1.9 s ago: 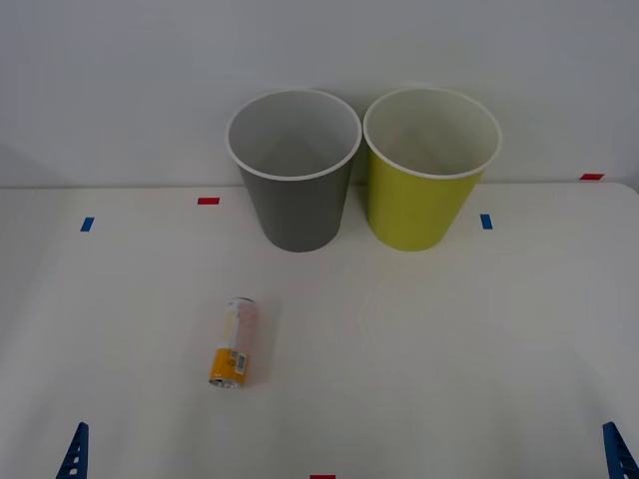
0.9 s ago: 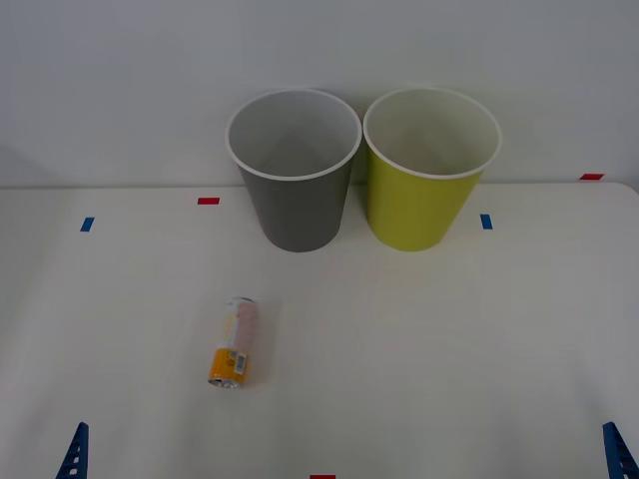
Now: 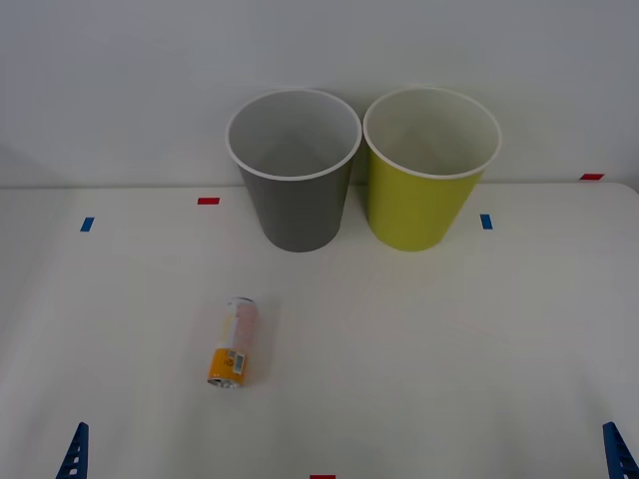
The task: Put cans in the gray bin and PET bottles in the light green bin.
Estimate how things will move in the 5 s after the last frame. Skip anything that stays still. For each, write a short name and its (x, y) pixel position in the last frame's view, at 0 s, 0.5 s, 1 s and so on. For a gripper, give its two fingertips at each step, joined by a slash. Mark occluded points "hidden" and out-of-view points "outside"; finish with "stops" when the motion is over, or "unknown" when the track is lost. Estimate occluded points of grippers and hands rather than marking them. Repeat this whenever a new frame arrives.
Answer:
robot's left gripper: (79, 429)/outside (79, 429)/outside (79, 429)/outside (86, 431)/outside (119, 413)/(40, 398) (163, 390)/(94, 366) (175, 373)/(110, 347) (172, 360)/(106, 336) (168, 333)/(101, 314) (185, 325)/(119, 312) (202, 317)/(138, 319)

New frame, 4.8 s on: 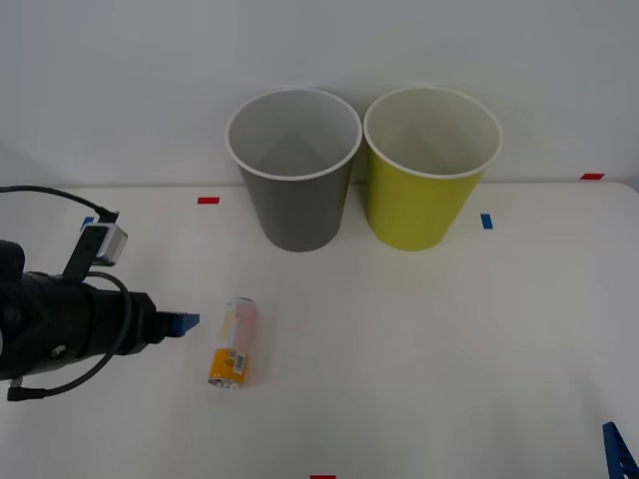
robot's left gripper: (195, 319)/(132, 314) (215, 320)/(151, 321) (236, 320)/(173, 319) (251, 320)/(188, 319) (268, 316)/(208, 313) (270, 326)/(210, 322) (269, 326)/(209, 323) (270, 328)/(210, 324) (274, 327)/(215, 323) (276, 332)/(218, 328) (271, 329)/(226, 324)

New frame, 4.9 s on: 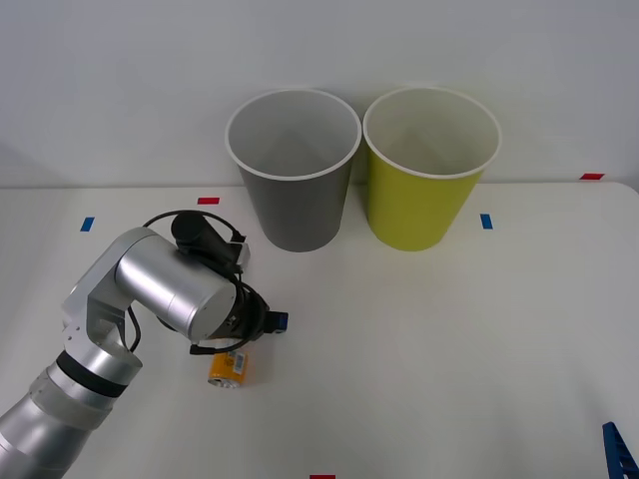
orange and white can: (234, 342) (235, 342) (235, 340) (231, 322) (218, 268) (200, 202) (188, 151) (198, 92) (212, 39) (252, 28) (280, 29)
robot's left gripper: (275, 329)/(220, 324) (255, 326)/(242, 325) (250, 324)/(248, 324) (246, 301)/(244, 301) (236, 237)/(235, 237) (223, 173)/(222, 172) (207, 114)/(206, 114) (187, 37)/(185, 36) outside outside outside

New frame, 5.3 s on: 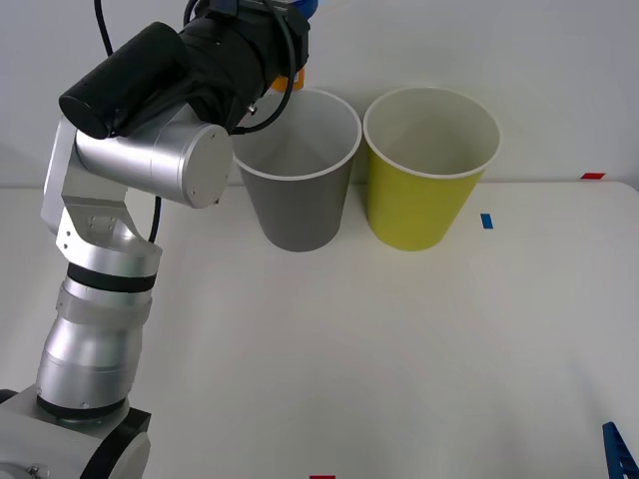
orange and white can: (290, 31) (301, 33) (312, 36) (311, 39) (303, 43) (301, 78) (304, 133) (306, 188) (307, 199) stops
robot's left gripper: outside (310, 1)/(309, 1) outside (325, 4)/(323, 3) (308, 9)/(307, 8) (337, 8)/outside (344, 10)/outside (319, 25)/(244, 9) (261, 69)/(185, 53) (207, 166)/(130, 150) (167, 226)/(85, 212)

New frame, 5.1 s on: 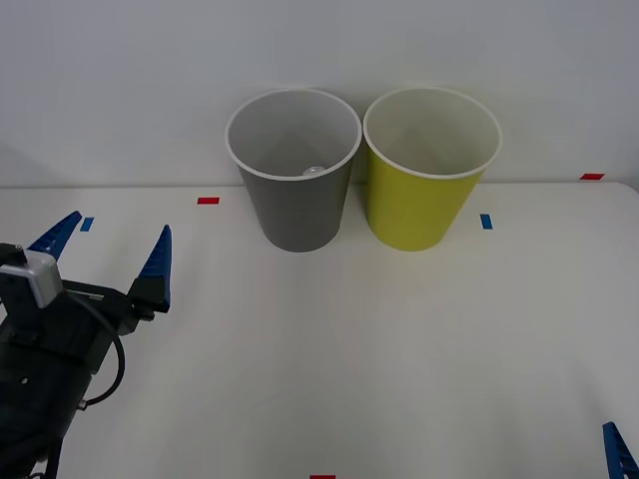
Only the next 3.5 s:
robot's left gripper: (162, 234)/(80, 221) (139, 287)/(50, 275) (130, 354)/(37, 340) (111, 409)/(14, 400) (100, 440)/outside stops

